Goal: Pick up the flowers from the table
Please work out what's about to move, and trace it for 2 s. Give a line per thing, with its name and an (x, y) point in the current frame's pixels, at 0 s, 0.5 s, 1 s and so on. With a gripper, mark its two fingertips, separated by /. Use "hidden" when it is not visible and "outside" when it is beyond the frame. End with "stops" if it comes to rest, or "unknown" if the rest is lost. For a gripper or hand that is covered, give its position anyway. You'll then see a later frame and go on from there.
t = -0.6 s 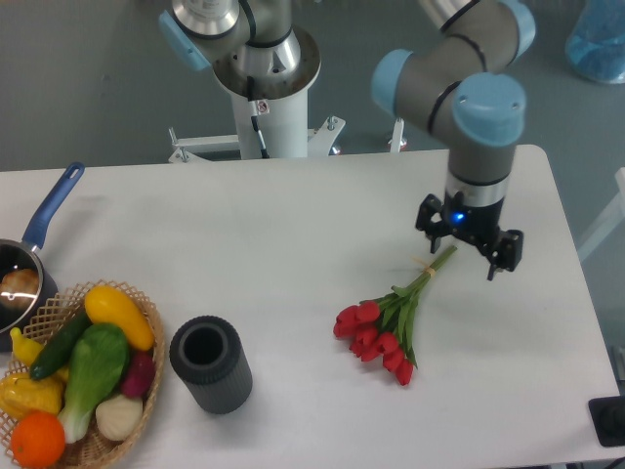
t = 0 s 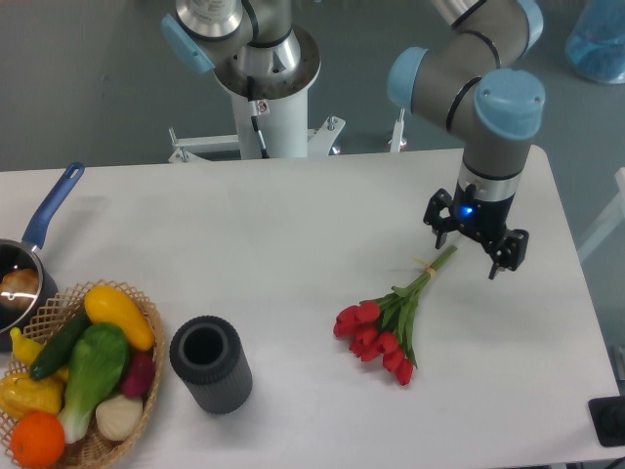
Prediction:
gripper: (492, 274)/(443, 246) (455, 274)/(411, 246) (434, 297)/(393, 266) (417, 315)/(378, 283) (392, 307)/(392, 307)

